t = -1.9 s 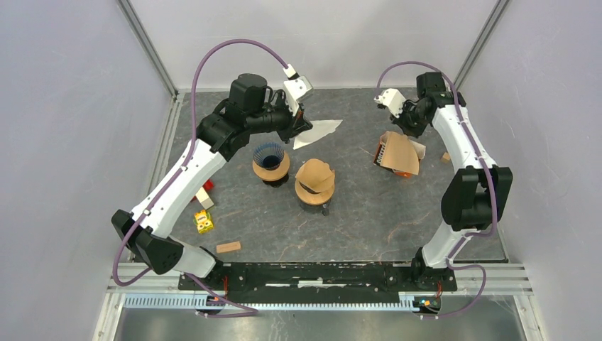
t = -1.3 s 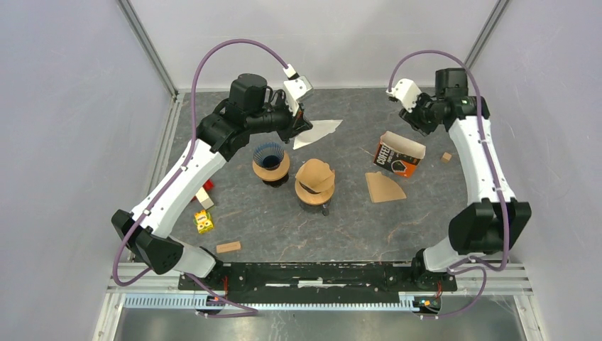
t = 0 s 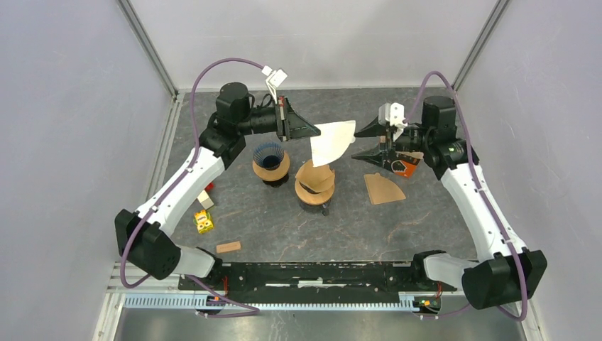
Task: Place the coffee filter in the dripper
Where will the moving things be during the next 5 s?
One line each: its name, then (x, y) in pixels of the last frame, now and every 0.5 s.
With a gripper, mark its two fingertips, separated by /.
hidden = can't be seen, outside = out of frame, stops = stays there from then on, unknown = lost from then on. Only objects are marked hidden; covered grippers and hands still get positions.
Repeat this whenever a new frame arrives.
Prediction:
white paper coffee filter: (331, 141) (331, 141) (331, 141) (329, 136) (324, 152) (318, 161) (313, 154) (316, 157) stops
robot's left gripper: (320, 131)/(320, 131) (320, 132)/(320, 132) (318, 132)/(318, 132) (314, 133)/(317, 137) (317, 127)/(323, 149) (321, 150)/(322, 157) (317, 150)/(317, 150) stops
robot's right gripper: (352, 155)/(353, 136) (340, 165)/(338, 150) (339, 154)/(338, 147) (339, 134)/(339, 134) (326, 159)/(326, 159) (326, 161)/(326, 161) (329, 165)/(331, 148) (333, 160)/(336, 141) (331, 163)/(333, 146) (332, 162)/(333, 149) (333, 156)/(333, 152)

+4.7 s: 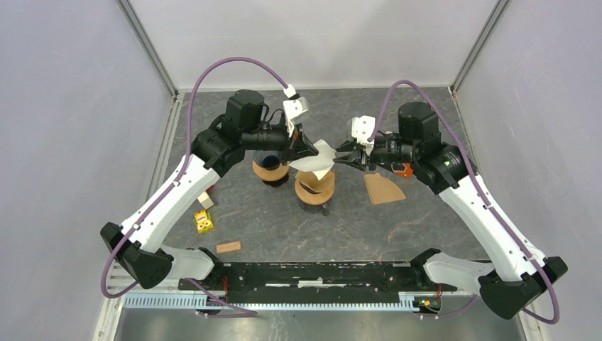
white paper coffee filter: (317, 159) (317, 160) (317, 160) (316, 161) (316, 160) (317, 158) (317, 153) (318, 148) (319, 147) (320, 146) (326, 130)
robot's left gripper: (319, 152)/(319, 152) (318, 152)/(318, 152) (319, 153)/(319, 153) (319, 153)/(319, 153) (320, 155)/(320, 155) (320, 152)/(320, 152) (318, 143)/(318, 143) (318, 140)/(318, 140) (318, 140)/(318, 140) (317, 138)/(317, 138) (309, 116)/(322, 126)
robot's right gripper: (333, 158)/(334, 150) (331, 155)/(332, 152) (330, 150)/(330, 150) (329, 152)/(329, 152) (329, 152)/(329, 151) (327, 160)/(328, 159) (326, 163)/(326, 162) (328, 155)/(328, 154) (326, 160)/(327, 157) (327, 156)/(327, 156) (339, 138)/(339, 138)

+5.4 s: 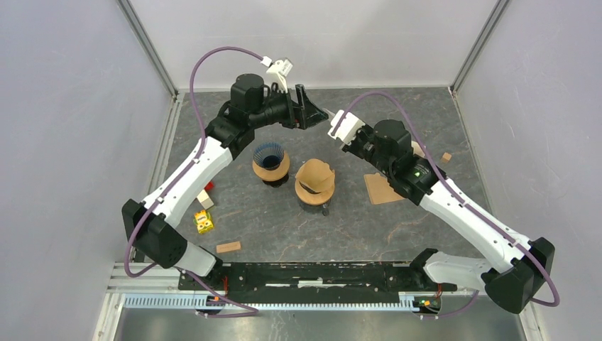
robot's left gripper: (311, 113)/(327, 115) (317, 119)/(331, 118) (323, 121)/(335, 119) (326, 125)/(337, 123) (325, 126)/(338, 124) (324, 131)/(336, 128) (324, 131)/(337, 128) (323, 133)/(336, 132) (326, 133)/(334, 132) (329, 130)/(335, 130) (333, 128)/(334, 128)
robot's right gripper: (348, 129)/(348, 129) (350, 128)/(350, 128) (348, 131)/(348, 131) (347, 131)/(347, 131) (346, 134)/(346, 134) (346, 134)/(346, 134) (345, 136)/(345, 136) (344, 138)/(344, 138) stops

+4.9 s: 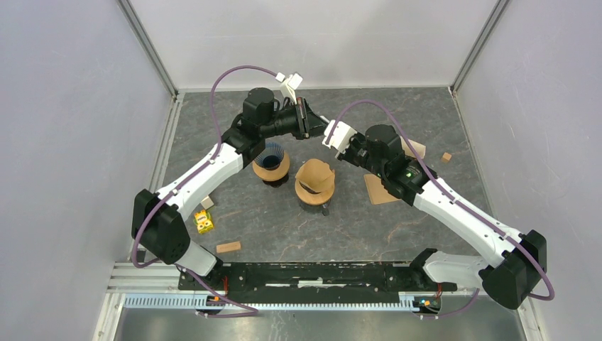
robot's right gripper: (341, 140)/(341, 140) (339, 142)/(339, 142) (336, 150)/(340, 143) (340, 132)/(348, 119) (334, 137)/(342, 123) (334, 136)/(340, 125) (335, 136)/(342, 125) (334, 137)/(340, 126) (335, 136)/(341, 126) stops

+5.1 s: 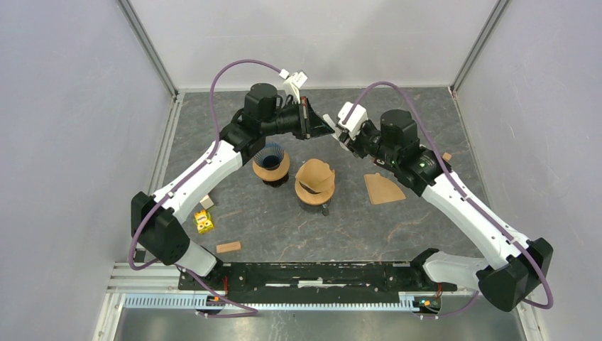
robot's right gripper: (339, 137)/(345, 129) (343, 133)/(344, 131) (346, 129)/(346, 129) (344, 130)/(344, 130) (344, 129)/(344, 129) (347, 130)/(347, 130) (349, 129)/(349, 129) (349, 129)/(350, 129) (348, 132)/(354, 127) stops

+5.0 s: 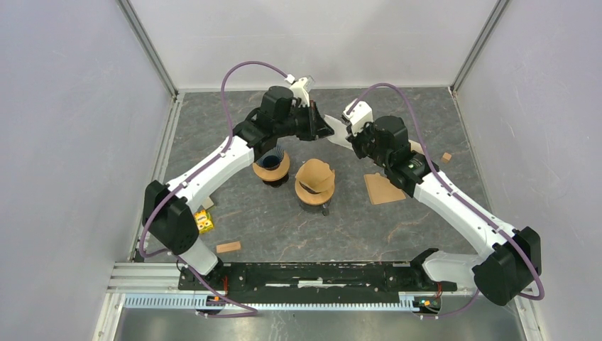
white paper coffee filter: (338, 132) (337, 132) (337, 140) (337, 142) stops
robot's left gripper: (332, 132)/(333, 132) (316, 122)/(330, 126) (315, 121)/(330, 133) (317, 120)/(330, 134) (317, 122)/(331, 137) (318, 127)/(328, 138) (324, 128)/(330, 135) (326, 130)/(328, 133) (320, 123)/(331, 132) stops
robot's right gripper: (349, 134)/(349, 134) (344, 138)/(344, 138) (341, 144)/(341, 144) stops

